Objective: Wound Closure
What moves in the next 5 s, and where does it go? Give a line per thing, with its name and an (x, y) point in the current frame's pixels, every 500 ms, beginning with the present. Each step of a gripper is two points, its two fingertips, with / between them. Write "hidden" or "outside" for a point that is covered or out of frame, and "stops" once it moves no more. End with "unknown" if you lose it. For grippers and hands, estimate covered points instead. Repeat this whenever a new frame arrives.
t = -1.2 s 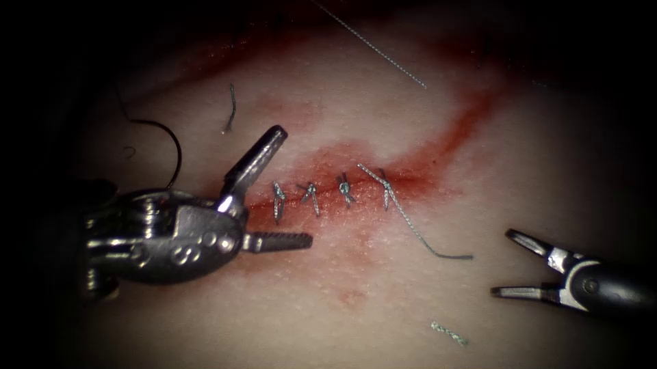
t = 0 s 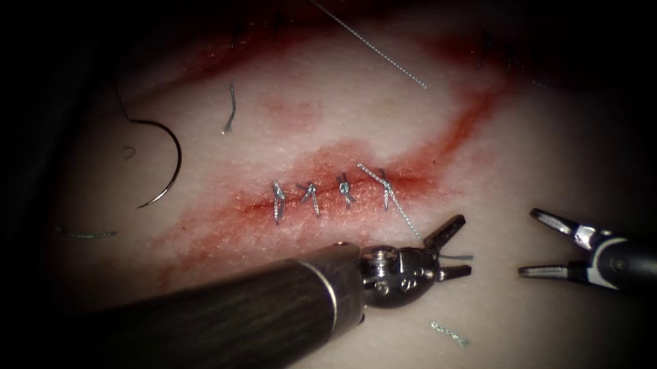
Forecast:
suture thread tail piece: (435, 245) (431, 239) (426, 233) (421, 232) (416, 234) (412, 236) (410, 240) (409, 244) (409, 248) (320, 271) (208, 298)
left gripper: (462, 218)/(470, 271) (459, 220)/(464, 255) (455, 222)/(458, 239) (451, 224)/(453, 234) (447, 226)/(449, 235) (442, 228)/(444, 236) (442, 231)/(444, 240) (442, 235)/(444, 244) (442, 238)/(444, 248) (349, 264)/(352, 275) (233, 296)/(236, 306)
right gripper: (532, 212)/(518, 272) (511, 204)/(501, 262) (490, 195)/(484, 253) (452, 190)/(449, 236) (403, 186)/(403, 213) (355, 183)/(356, 191) (344, 187)/(345, 193) (342, 194)/(343, 200) (340, 200)/(340, 208) (411, 196)/(406, 228) (500, 191)/(489, 251)

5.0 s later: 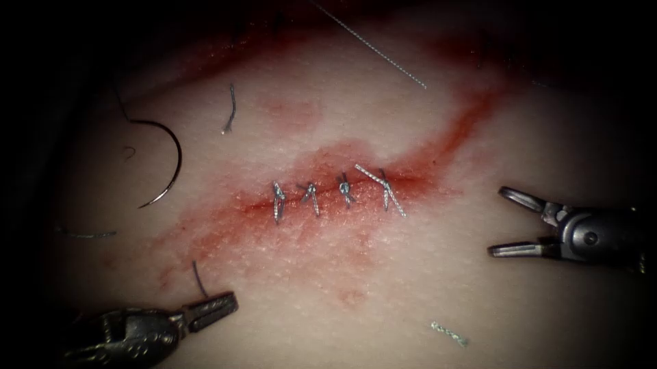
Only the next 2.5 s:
left gripper: (233, 296)/(236, 306) (178, 259)/(203, 320) (194, 228)/(211, 285) (219, 191)/(228, 246) (265, 144)/(271, 202) (256, 141)/(262, 199)
right gripper: (500, 191)/(489, 251) (490, 194)/(479, 254) (483, 186)/(478, 249) (476, 162)/(476, 228) (464, 98)/(467, 168) (456, 123)/(460, 190)

